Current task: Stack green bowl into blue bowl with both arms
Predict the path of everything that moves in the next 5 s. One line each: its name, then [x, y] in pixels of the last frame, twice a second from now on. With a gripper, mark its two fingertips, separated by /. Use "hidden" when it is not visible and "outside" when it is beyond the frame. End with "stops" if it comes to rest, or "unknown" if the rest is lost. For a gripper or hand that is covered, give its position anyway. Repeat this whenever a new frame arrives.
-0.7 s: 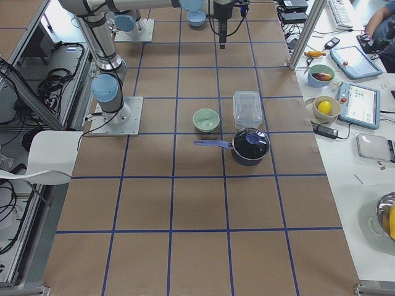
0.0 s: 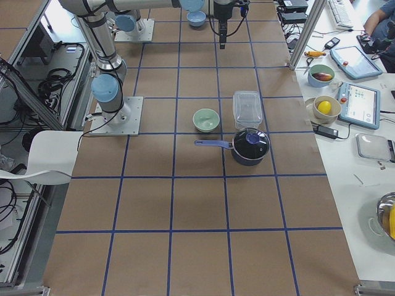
green bowl: [206, 120] [206, 120] [206, 120] [206, 120] [206, 120] [206, 120] [206, 120] [206, 120] [209, 117] [212, 112] [216, 81]
blue bowl: [196, 18] [196, 18] [196, 19] [195, 20] [197, 30] [200, 42] [205, 50] [210, 58] [212, 60] [212, 60] hidden
right gripper: [222, 49]/[222, 47] [222, 49]/[222, 47] [222, 50]/[222, 48] [221, 52]/[221, 49] [219, 61]/[219, 58] [216, 77]/[216, 74] [211, 101]/[212, 96] [207, 124]/[208, 118] [208, 128]/[209, 123] [211, 122]/[212, 119] [216, 92]/[216, 89]
left gripper: outside [197, 25]/[197, 22] [197, 25]/[196, 22] [196, 26]/[195, 24] [200, 35]/[199, 33] [207, 45]/[205, 43] [217, 42]/[214, 38] [227, 40]/[222, 34] outside outside outside

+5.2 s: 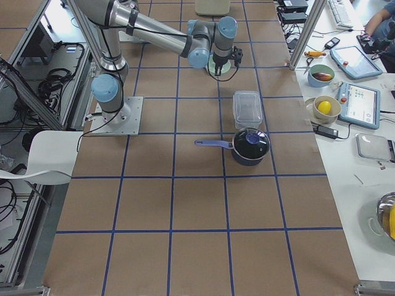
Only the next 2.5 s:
green bowl: [218, 64] [216, 62] [213, 60] stops
right gripper: [218, 75]/[218, 73] [215, 71]/[216, 69] [213, 67]/[214, 64] [213, 62]/[214, 59] [216, 57]/[216, 53] [219, 52]/[219, 47]

